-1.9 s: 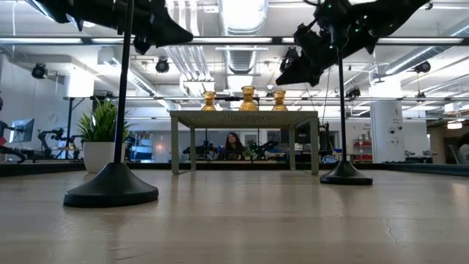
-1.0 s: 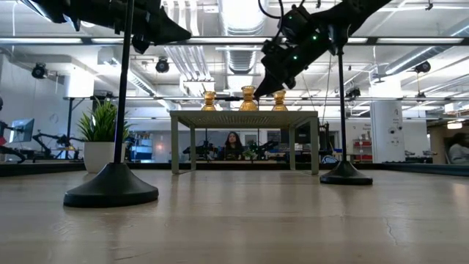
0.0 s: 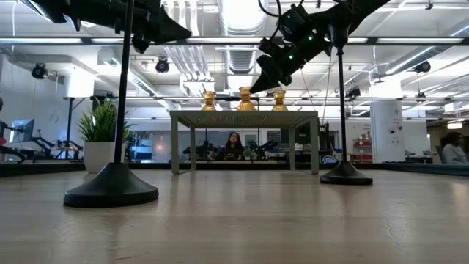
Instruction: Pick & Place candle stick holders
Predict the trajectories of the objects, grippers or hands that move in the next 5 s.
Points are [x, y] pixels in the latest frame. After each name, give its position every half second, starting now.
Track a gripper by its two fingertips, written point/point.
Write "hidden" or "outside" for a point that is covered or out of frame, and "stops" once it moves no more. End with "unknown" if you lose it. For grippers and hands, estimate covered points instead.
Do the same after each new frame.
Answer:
robot's left gripper: [189, 33]/[189, 33] [189, 32]/[189, 32] [187, 36]/[187, 36] [207, 71]/[207, 71] [231, 87]/[231, 87] [232, 90]/[232, 90] [229, 93]/[229, 93] [207, 54]/[207, 54] [166, 3]/[166, 3] outside [121, 18]/[121, 18]
robot's right gripper: [251, 91]/[251, 91] [251, 89]/[251, 89] [252, 82]/[252, 82] [270, 42]/[270, 42] [287, 47]/[287, 47] [287, 46]/[287, 46] [287, 47]/[287, 47] [303, 48]/[303, 48] outside outside [379, 66]/[379, 66]

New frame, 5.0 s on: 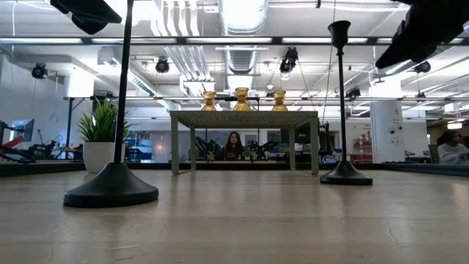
black metal candlestick holder: [344, 103] [344, 103] [341, 89] [337, 75] [314, 42] [284, 35] [269, 55] [266, 65] [267, 68] stops
robot's left gripper: [121, 18]/[121, 18] [124, 27]/[123, 26] [124, 27]/[123, 26] [124, 27]/[123, 26] [124, 26]/[124, 26] [131, 18]/[130, 17] [137, 11]/[137, 10] stops
robot's right gripper: [379, 66]/[379, 66] [361, 65]/[358, 71] [345, 66]/[343, 72] [329, 80]/[328, 81] outside [277, 7]/[277, 7] [265, 42]/[265, 42] [263, 53]/[263, 53] stops

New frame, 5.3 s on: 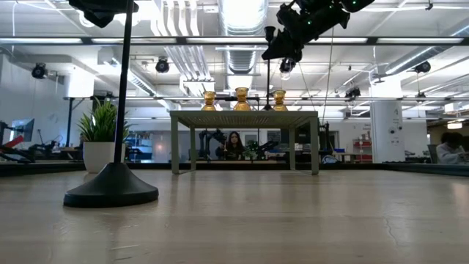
black metal candlestick holder: [118, 100] [118, 100] [118, 100] [118, 100] [118, 100] [118, 100] [118, 100] [118, 100] [118, 100] [114, 99] [135, 70]
robot's left gripper: [138, 8]/[138, 7] [138, 8]/[138, 7] [138, 8]/[138, 7] [138, 8]/[138, 7] [138, 8]/[138, 7] outside [114, 32]/[111, 30] [131, 40]/[102, 19] [139, 35]/[107, 11] [143, 16]/outside outside
robot's right gripper: [263, 57]/[263, 57] [262, 56]/[262, 56] [259, 59]/[259, 60] [258, 56]/[260, 59] [274, 45]/[277, 51] [317, 39]/[319, 47] [332, 33]/[333, 41] [331, 41]/[332, 49] stops

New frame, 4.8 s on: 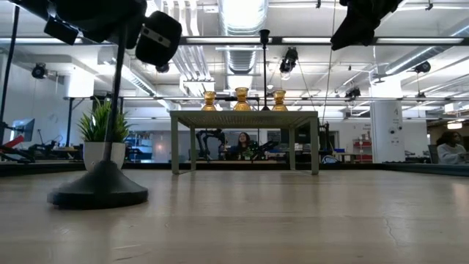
black metal candlestick holder: [109, 98] [174, 29] [198, 40] [213, 58] [217, 66] [218, 69] stops
robot's left gripper: [132, 7]/[127, 4] outside [207, 10]/[208, 10] [217, 44]/[218, 43] [221, 52]/[221, 51] [221, 55]/[221, 54] [221, 56]/[222, 56] [221, 55]/[223, 54] [218, 55]/[224, 53] [208, 57]/[215, 54] [186, 51]/[188, 44]

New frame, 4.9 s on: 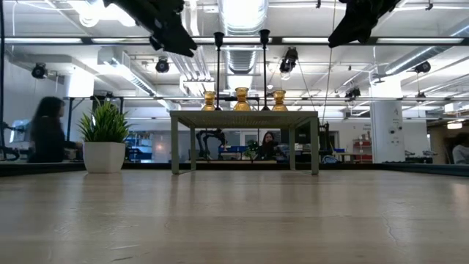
short black metal candlestick holder: hidden hidden hidden hidden hidden hidden hidden hidden hidden [57, 78] [118, 69]
robot's left gripper: [192, 53]/[195, 47] [158, 35]/[155, 21] [110, 27]/[94, 3] outside outside outside outside outside outside outside [116, 39]/[116, 37]
robot's right gripper: [328, 41]/[329, 46] [330, 43]/[330, 47] [329, 42]/[330, 47] [329, 42]/[330, 46] [323, 36]/[324, 41] [323, 36]/[324, 41] [323, 36]/[324, 41] [323, 37]/[324, 41] [323, 37]/[324, 40] [323, 37]/[324, 40] [318, 19]/[317, 22]

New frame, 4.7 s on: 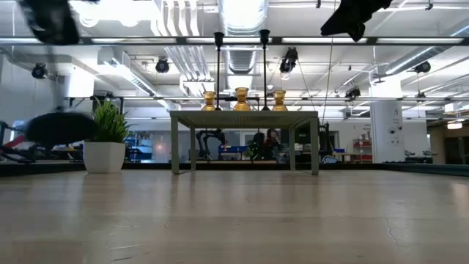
short black metal candlestick holder: [57, 78] [158, 63] [227, 54] [248, 53] [257, 52] [259, 51] [265, 50] [291, 43] [300, 47] [289, 61] [287, 70]
robot's left gripper: [51, 29]/[50, 27] [144, 40]/[143, 38] [212, 10]/[212, 8] [229, 18]/[228, 16] [230, 18]/[229, 16] [230, 18]/[229, 16] [231, 17]/[229, 12] [225, 6]/outside [217, 1]/outside [192, 6]/[191, 2] [189, 11]/[188, 6]
robot's right gripper: [321, 31]/[321, 34] [314, 15]/[313, 18] [305, 13]/[303, 16] [277, 31]/[275, 35] [251, 19]/[246, 28] [238, 31]/[236, 36] [237, 40]/[237, 40] [270, 31]/[270, 32] [297, 33]/[297, 33] [280, 45]/[280, 45] [278, 61]/[278, 61]

